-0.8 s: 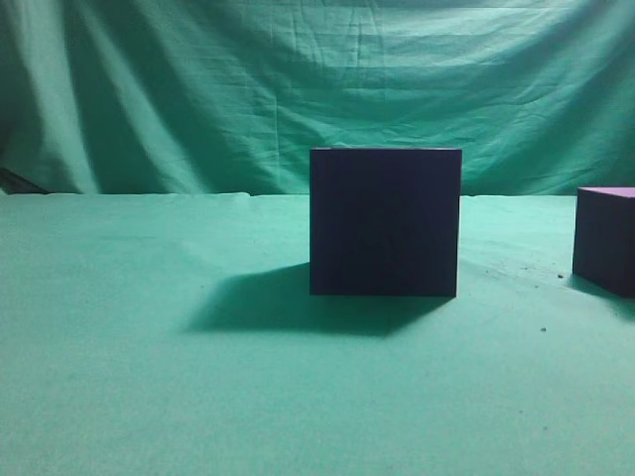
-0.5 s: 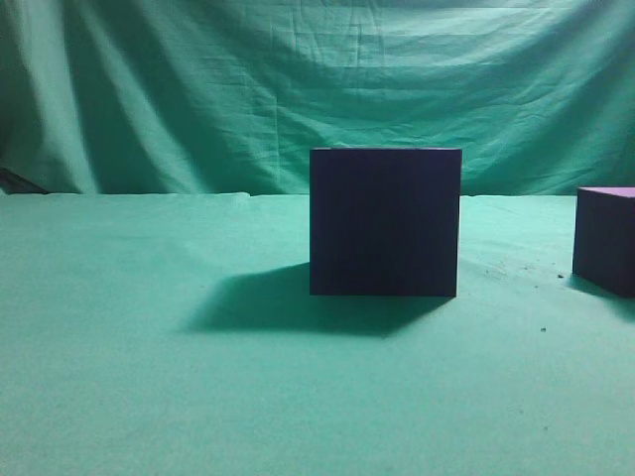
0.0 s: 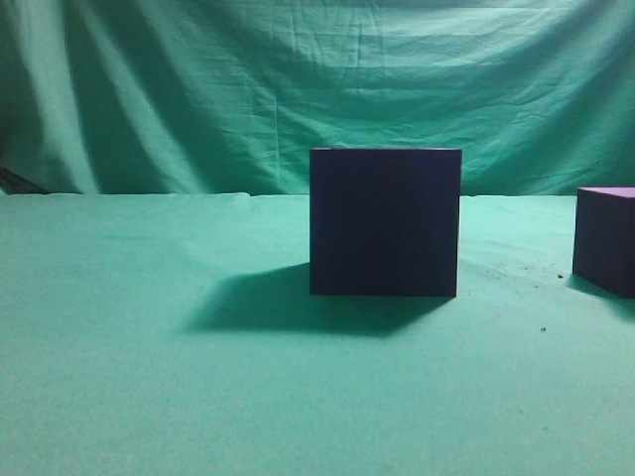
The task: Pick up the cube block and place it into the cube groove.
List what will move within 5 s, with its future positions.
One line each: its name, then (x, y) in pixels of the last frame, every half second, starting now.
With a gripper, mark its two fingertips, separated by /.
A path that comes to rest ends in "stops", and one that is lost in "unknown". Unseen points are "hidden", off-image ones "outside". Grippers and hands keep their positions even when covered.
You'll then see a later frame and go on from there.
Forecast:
small purple cube: (629, 240) (629, 240) (629, 240) (629, 240) (629, 240) (629, 240) (620, 207) (550, 77) (443, 21) (387, 55) (384, 85)
robot gripper: outside outside outside outside outside (596, 193)/(633, 193) (587, 194)/(633, 193) outside outside (316, 49)/(435, 56) (326, 64)/(439, 69)

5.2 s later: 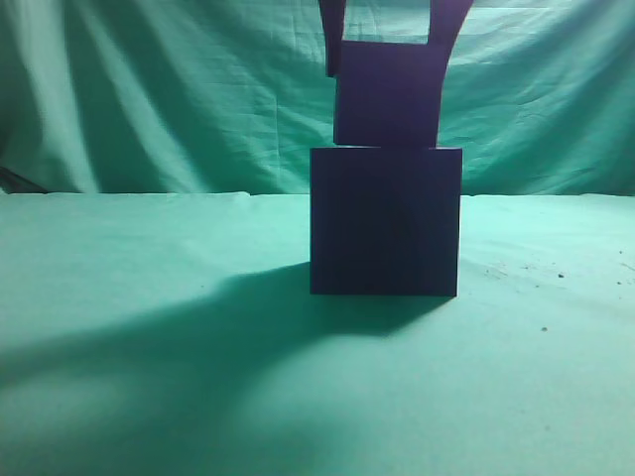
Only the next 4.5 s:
small purple cube: (389, 95) (391, 112) (392, 123) hidden hidden hidden hidden hidden hidden hidden
robot gripper: (332, 75)/(443, 78) (334, 92)/(443, 93) (331, 101)/(443, 100) (298, 68)/(439, 74) outside outside outside outside outside outside

